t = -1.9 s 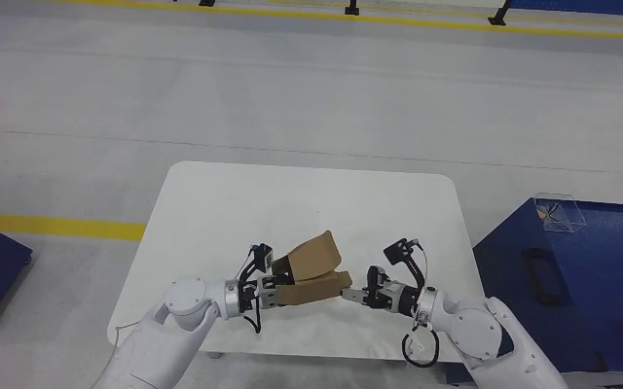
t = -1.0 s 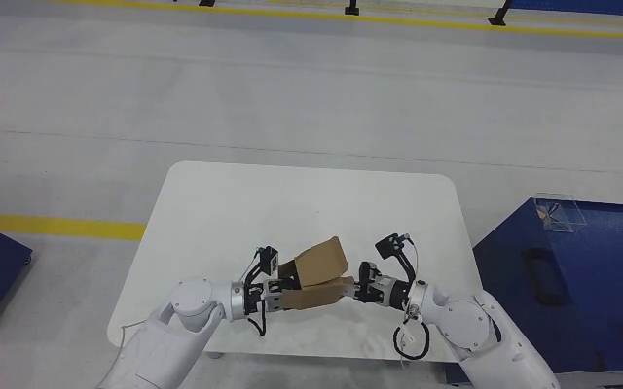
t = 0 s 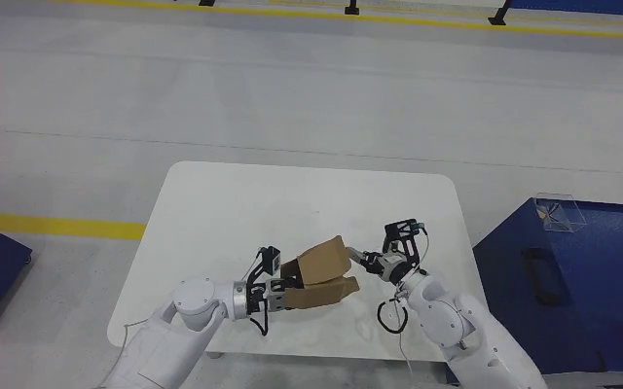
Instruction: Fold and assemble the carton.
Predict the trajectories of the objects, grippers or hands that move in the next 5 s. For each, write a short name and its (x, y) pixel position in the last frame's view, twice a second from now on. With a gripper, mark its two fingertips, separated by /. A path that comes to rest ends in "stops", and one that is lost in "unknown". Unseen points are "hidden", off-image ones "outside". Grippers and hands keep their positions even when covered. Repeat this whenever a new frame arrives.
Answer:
brown cardboard carton: (317, 278) (310, 270) (306, 268) (302, 268) (300, 267) (300, 267) (303, 272) (305, 273) stops
robot's left gripper: (323, 289)/(323, 288) (317, 280)/(317, 279) (315, 279)/(315, 279) (317, 281)/(317, 280) (306, 276)/(306, 276) (315, 280)/(314, 280) (317, 286)/(317, 286) (319, 288)/(319, 288) (319, 289)/(319, 289) stops
robot's right gripper: (344, 250)/(386, 239) (328, 262)/(373, 243) (317, 266)/(362, 245) (320, 262)/(365, 243) (352, 266)/(390, 253) (343, 278)/(368, 262) (341, 273)/(365, 258) (336, 274)/(362, 259) (333, 275)/(361, 259) stops

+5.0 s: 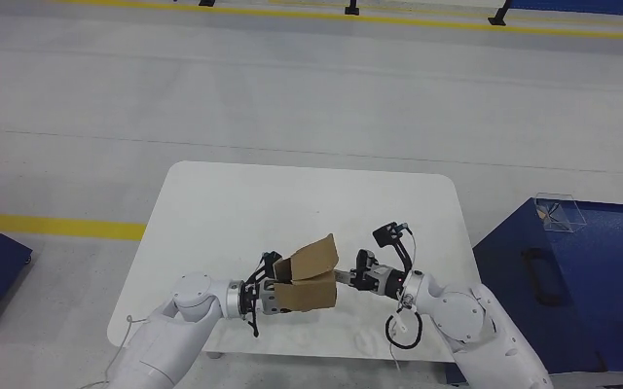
brown cardboard carton: (306, 278) (307, 279) (311, 282) (315, 285) (320, 281) (328, 271) (336, 261) (323, 272) (304, 288) (303, 294) (308, 297)
robot's left gripper: (319, 293)/(319, 293) (322, 294)/(322, 294) (324, 297)/(323, 297) (329, 300)/(329, 299) (329, 300)/(329, 299) (334, 298)/(334, 298) (360, 287)/(360, 286) (325, 277)/(325, 277) (312, 308)/(312, 308) (354, 323)/(317, 288) (333, 326)/(308, 269)
robot's right gripper: (329, 274)/(358, 259) (330, 283)/(358, 268) (347, 269)/(372, 258) (427, 237)/(444, 237) stops

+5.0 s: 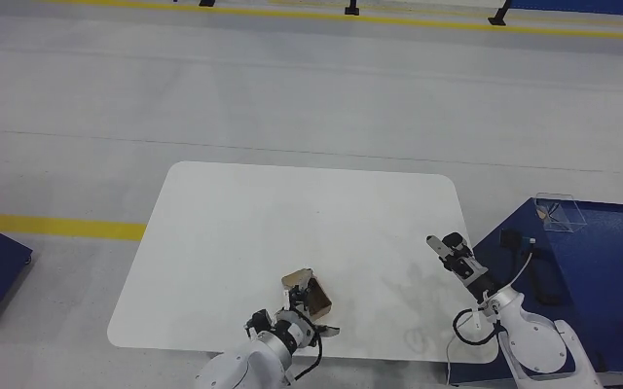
brown cardboard carton: (308, 297) (308, 297) (308, 297) (309, 295) (310, 293) (310, 290) (309, 288) (304, 283) (299, 279) stops
robot's left gripper: (333, 326)/(308, 269) (330, 326)/(312, 271) (268, 345)/(278, 287) (271, 343)/(301, 296) (282, 340)/(313, 294) (284, 335)/(313, 288) (289, 328)/(312, 276) stops
robot's right gripper: (428, 238)/(445, 238) (428, 238)/(445, 238) (385, 247)/(415, 246) (330, 284)/(368, 270) (322, 287)/(362, 271) (321, 282)/(361, 266) (350, 293)/(385, 275) (331, 296)/(367, 278) (320, 271)/(360, 256) (322, 263)/(362, 254) (322, 263)/(362, 254)

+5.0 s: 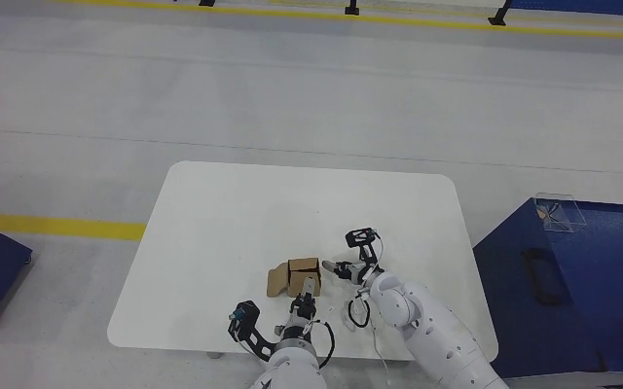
robot's left gripper: (288, 328)/(311, 276) (288, 328)/(311, 276) (288, 328)/(311, 276) (282, 307)/(291, 273) (273, 303)/(281, 271) (275, 302)/(274, 274) (279, 295)/(277, 267) (280, 295)/(272, 266) (268, 287)/(256, 262) (266, 275)/(256, 254) (280, 272)/(277, 250)
robot's right gripper: (322, 263)/(362, 254) (337, 242)/(374, 242) (338, 240)/(373, 237) (312, 252)/(353, 238) (307, 261)/(349, 243) (305, 262)/(352, 240) (306, 265)/(350, 244) (306, 266)/(350, 245) (306, 269)/(350, 247) (307, 269)/(351, 247) (315, 259)/(361, 240)

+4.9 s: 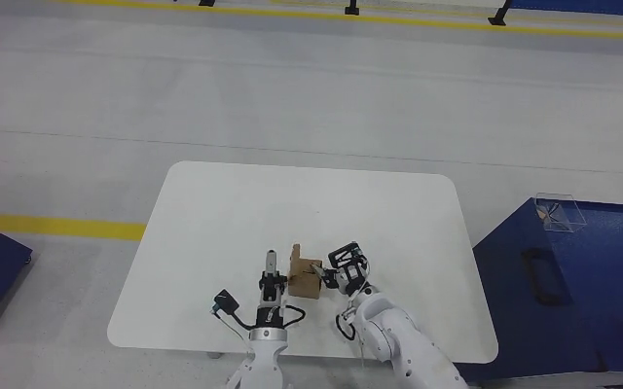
robot's left gripper: (276, 272)/(271, 252) (294, 276)/(293, 251) (296, 285)/(296, 260) (287, 292)/(296, 266) (265, 294)/(289, 261) (277, 305)/(301, 274) (271, 297)/(295, 269) (274, 294)/(292, 267) (278, 289)/(291, 268) (282, 285)/(291, 271) (285, 288)/(299, 270)
robot's right gripper: (310, 266)/(354, 245) (345, 250)/(391, 239) (342, 250)/(385, 243) (342, 251)/(384, 244) (317, 262)/(360, 243) (302, 260)/(342, 236) (306, 254)/(348, 231) (302, 255)/(344, 231) (295, 258)/(337, 233) (300, 253)/(343, 229) (318, 251)/(362, 230)

